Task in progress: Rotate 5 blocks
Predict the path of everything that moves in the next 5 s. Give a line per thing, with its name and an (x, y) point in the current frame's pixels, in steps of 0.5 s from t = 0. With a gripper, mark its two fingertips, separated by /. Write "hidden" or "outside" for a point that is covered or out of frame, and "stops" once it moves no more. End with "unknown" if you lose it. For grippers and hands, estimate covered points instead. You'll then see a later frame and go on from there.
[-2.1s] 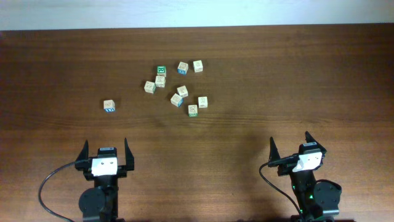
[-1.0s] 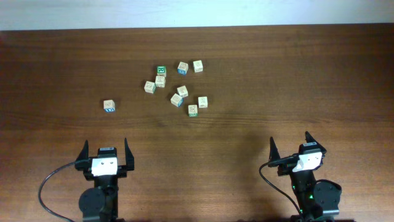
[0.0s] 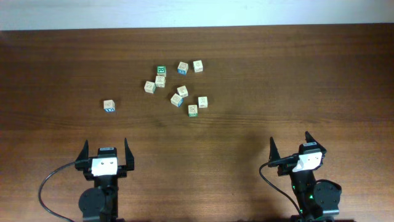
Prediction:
robot's left gripper: (89, 141)/(124, 139) (89, 141)/(124, 139) (89, 141)/(124, 139) (89, 141)/(124, 139) (89, 141)/(124, 139) (89, 141)/(124, 139) (85, 135)/(122, 134) (78, 83)/(120, 88) (103, 60)/(135, 63) (94, 86)/(118, 84) (100, 103)/(116, 101)
robot's right gripper: (273, 138)/(305, 133) (273, 138)/(305, 133) (273, 138)/(305, 133) (273, 138)/(305, 133) (273, 138)/(305, 133) (274, 138)/(306, 133) (280, 132)/(314, 127) (276, 78)/(313, 63) (218, 56)/(239, 51) (207, 84)/(229, 82) (203, 98)/(225, 91)

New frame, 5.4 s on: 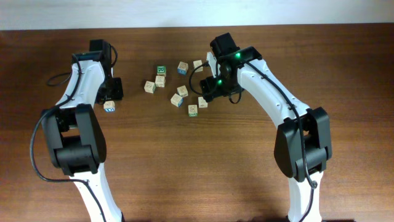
wooden block with blue side: (109, 106) (111, 105) (140, 114) (163, 121) stops
wooden block with green side: (193, 110) (193, 110) (193, 110) (193, 110) (193, 110) (193, 110) (193, 110) hidden hidden hidden (175, 122)
robot's left gripper: (102, 101)/(115, 99) (107, 106)/(113, 105) (151, 115)/(157, 114) (159, 122)/(169, 122) (138, 93)/(154, 92) (92, 78)/(114, 73) stops
robot's right gripper: (204, 97)/(225, 91) (204, 97)/(225, 91) (216, 87)/(238, 85) (224, 81)/(246, 82) (205, 88)/(226, 87) (185, 105)/(200, 104) (187, 112)/(195, 112) (181, 124)/(188, 123) (172, 124)/(179, 123) (169, 122)/(181, 122) (196, 94)/(207, 92)

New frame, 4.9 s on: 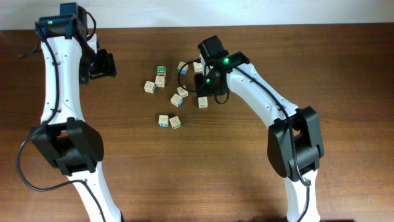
pale wooden block: (203, 102) (202, 103) (197, 110) (189, 119) (181, 122) stops
wooden block with blue side: (177, 100) (177, 100) (177, 100) (177, 100) (177, 100) hidden (180, 104) (192, 112) (198, 123) (198, 123) (195, 121)
robot's right gripper: (196, 92)/(207, 91) (196, 99)/(205, 98) (194, 106)/(200, 105) (186, 121)/(192, 120) (177, 124)/(184, 123) (172, 99)/(188, 97) (174, 96)/(188, 98) (189, 108)/(199, 110) (193, 121)/(204, 121) (193, 121)/(200, 121) (190, 118)/(199, 119)

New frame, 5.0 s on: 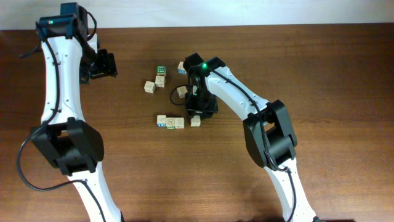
wooden block with blue side: (195, 121) (193, 121) (193, 121) (192, 121) (188, 121) (184, 121) stops
pale wooden block: (182, 91) (182, 91) (183, 92) (185, 96) (191, 109) (196, 120) stops
robot's left gripper: (92, 81)/(116, 75) (92, 81)/(116, 75) (92, 81)/(116, 75) (92, 81)/(116, 75) (92, 81)/(116, 75) (91, 81)/(116, 75) (98, 81)/(116, 76) (156, 109)/(156, 109) (158, 110)/(158, 110) (156, 118)/(156, 118) (115, 83)/(115, 83)
robot's right gripper: (190, 119)/(199, 119) (187, 118)/(198, 119) (174, 85)/(193, 79) (182, 95)/(190, 92) (203, 115)/(212, 115) (189, 120)/(200, 119) (184, 95)/(196, 94) (223, 77)/(235, 79) (224, 77)/(236, 78) (224, 77)/(236, 78) (228, 53)/(239, 53)

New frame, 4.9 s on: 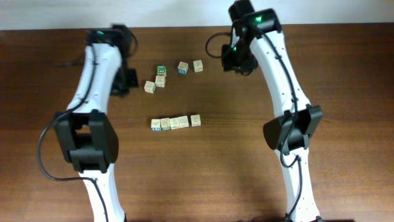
wooden block with blue side: (156, 125) (156, 125) (156, 125) (159, 124) (164, 123) (169, 121) stops
wooden block with green side: (166, 124) (166, 124) (166, 124) (169, 123) (174, 122) (178, 121) stops
pale wooden block: (175, 123) (175, 123) (175, 123) (178, 123) (183, 121) (186, 120) stops
wooden block with blue side: (183, 121) (183, 121) (183, 121) (187, 121) (191, 120) (195, 119) stops
pale wooden block: (196, 120) (196, 120) (196, 120) (197, 120) (201, 119) (205, 118) (206, 118) (206, 118) hidden hidden hidden
robot's left gripper: (124, 98)/(124, 98) (105, 92)/(105, 92) (129, 124)/(129, 124) (152, 127)/(152, 127) (160, 119)/(160, 119) (151, 123)/(163, 122) (152, 123)/(162, 122) (143, 102)/(147, 101) (135, 98)/(139, 97) stops
robot's right gripper: (225, 69)/(234, 69) (237, 82)/(247, 82) (209, 108)/(212, 109) (208, 114)/(211, 115) (207, 117)/(211, 118) (210, 115)/(216, 116) (210, 114)/(218, 115) (205, 101)/(213, 101) (198, 124)/(205, 123) stops

